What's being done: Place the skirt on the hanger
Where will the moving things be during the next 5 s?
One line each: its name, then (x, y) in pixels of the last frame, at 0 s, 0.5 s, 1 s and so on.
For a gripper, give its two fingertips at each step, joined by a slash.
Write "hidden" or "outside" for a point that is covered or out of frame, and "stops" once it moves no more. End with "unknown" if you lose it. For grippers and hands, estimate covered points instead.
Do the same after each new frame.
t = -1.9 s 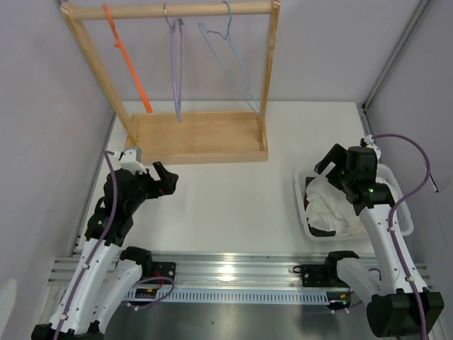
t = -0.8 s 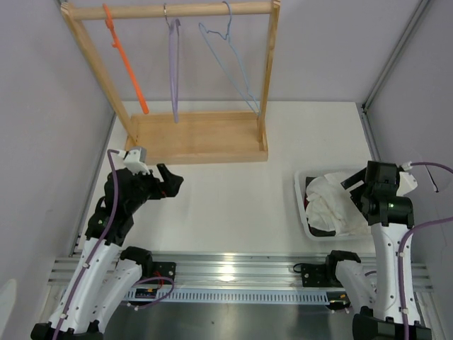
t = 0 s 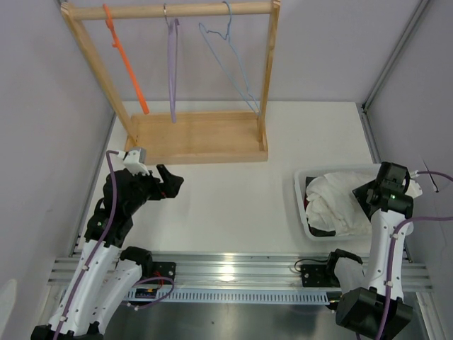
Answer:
white skirt: (347, 203) (344, 201) (329, 196) (296, 190) (267, 190) (239, 190) (233, 189) (237, 188) (237, 188) (232, 189) (215, 182)
robot's left gripper: (160, 179)/(182, 178) (162, 180)/(183, 179) (166, 175)/(187, 175) (167, 174)/(188, 175) (168, 184)/(188, 181) (170, 188)/(188, 184) (172, 185)/(189, 180) (187, 197)/(200, 193) (191, 197)/(200, 194) (191, 188)/(191, 188) (171, 154)/(171, 154)
robot's right gripper: (359, 197)/(368, 212) (358, 185)/(358, 185) (288, 162)/(288, 162) (230, 166)/(230, 166) (204, 167)/(212, 167) (206, 178)/(228, 176) (209, 197)/(229, 194) (210, 207)/(225, 204) (220, 203)/(223, 203) (233, 195)/(233, 195) (253, 157)/(253, 157)

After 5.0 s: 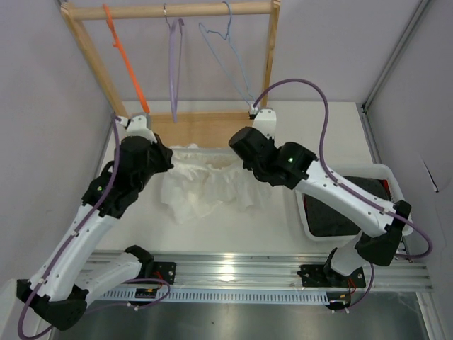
white skirt: (212, 181) (211, 193) (220, 208) stops
robot's left gripper: (170, 151)/(170, 151) (177, 172)/(177, 172) (188, 200)/(190, 199) (185, 169)/(197, 171) (110, 87)/(128, 80) (125, 44)/(148, 35) (104, 53)/(127, 44) (102, 60)/(123, 52) (114, 61)/(133, 55) (119, 57)/(128, 54) (123, 54)/(125, 53)
robot's right gripper: (253, 154)/(253, 154) (263, 175)/(263, 175) (262, 200)/(262, 200) (259, 197)/(259, 197) stops

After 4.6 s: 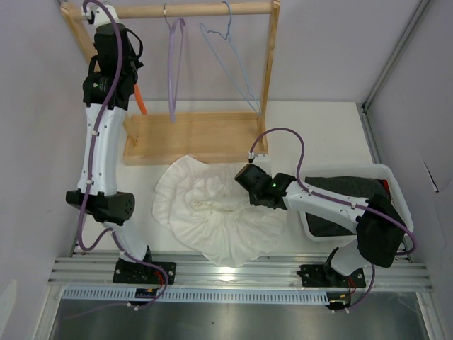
orange plastic hanger: (127, 64) (128, 59) (129, 57) (129, 84) (143, 134) (166, 174) (183, 191) (194, 203) (197, 206) (202, 204) (210, 198)
robot's left gripper: (120, 57)/(127, 54) (124, 50)/(126, 50) (125, 48)/(127, 48) (126, 75)/(127, 74) (139, 138)/(141, 137) (159, 173)/(160, 174) (176, 193)/(177, 194) (186, 205)/(186, 206) (186, 206)/(187, 207) (194, 203)/(195, 204) (206, 199)/(207, 200)

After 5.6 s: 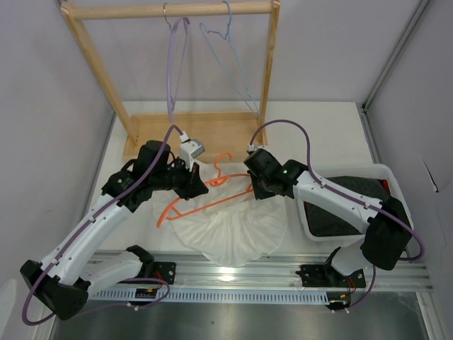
white skirt: (221, 208) (221, 208) (222, 208) (228, 209) (231, 210) (232, 210) (234, 210) (236, 211) stops
orange plastic hanger: (214, 191) (223, 195) (229, 195) (234, 195) (236, 195) (237, 195) (237, 197) (240, 198) stops
robot's left gripper: (207, 189)/(208, 190) (215, 194)/(216, 194) (221, 192)/(221, 193) (225, 192)/(226, 192) (226, 192)/(227, 192) (227, 192)/(228, 193) (227, 192)/(227, 193) (211, 179)/(220, 185) (207, 192)/(215, 195) (216, 206)/(223, 209) (220, 209)/(227, 212)
robot's right gripper: (259, 194)/(259, 194) (259, 190)/(259, 190) (250, 184)/(250, 184) (250, 188)/(254, 187) (244, 181)/(256, 178) (233, 180)/(245, 178) (238, 178)/(239, 178) (241, 181)/(241, 181) (244, 180)/(245, 180) stops

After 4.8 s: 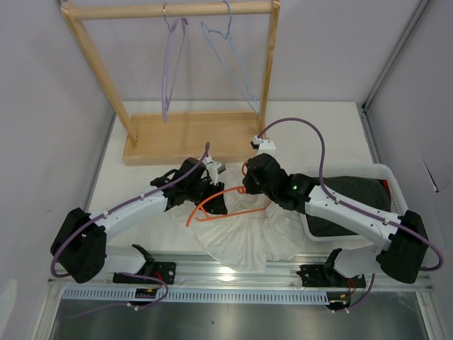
white skirt: (238, 212) (238, 212) (238, 212) (238, 212) (238, 211) (236, 208) (237, 205) (237, 206) (237, 205) stops
orange plastic hanger: (242, 200) (242, 200) (243, 200) (243, 199) (249, 193) (251, 186) (251, 182) (249, 181) (251, 177) (251, 174) (253, 172)
robot's left gripper: (219, 209)/(227, 212) (218, 206)/(224, 207) (220, 209)/(224, 210) (224, 208)/(224, 208) (218, 206)/(218, 206) (210, 204)/(210, 204) (205, 200)/(205, 200) (201, 203)/(201, 203) (201, 204)/(201, 204) (201, 198)/(201, 198) (200, 199)/(200, 199)
robot's right gripper: (245, 180)/(246, 180) (246, 180)/(246, 180) (246, 181)/(246, 181) (247, 181)/(247, 181) (254, 175)/(255, 175) (258, 167)/(258, 167) (261, 165)/(262, 165) (262, 166)/(263, 166) (268, 160)/(268, 161) (268, 160)/(268, 160) (272, 158)/(272, 158)

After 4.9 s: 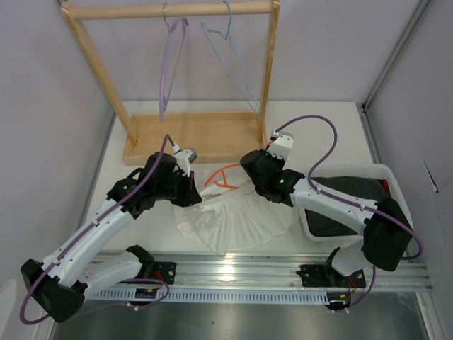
white skirt: (236, 203) (236, 202) (236, 203) (234, 205) (228, 205) (223, 211) (221, 214) (218, 216) (217, 217) (217, 216) (213, 218)
orange plastic hanger: (253, 172) (253, 173) (251, 179) (246, 184) (240, 185) (235, 188) (232, 190) (230, 187) (229, 185) (228, 184) (222, 184)
robot's left gripper: (200, 199)/(200, 199) (200, 194)/(200, 194) (198, 190)/(198, 190) (200, 189)/(200, 189) (204, 175)/(204, 175) (210, 181)/(210, 181) (211, 179)/(214, 180) (207, 171)/(215, 177) (215, 177)/(223, 184) (221, 182)/(222, 182) (212, 183)/(212, 184)
robot's right gripper: (270, 159)/(270, 159) (271, 161)/(271, 161) (270, 166)/(270, 166) (264, 169)/(264, 169) (251, 170)/(251, 170) (242, 170)/(242, 170) (235, 172)/(236, 172) (231, 171)/(231, 171) (231, 167)/(231, 167) (229, 166)/(229, 166) (221, 160)/(240, 157)

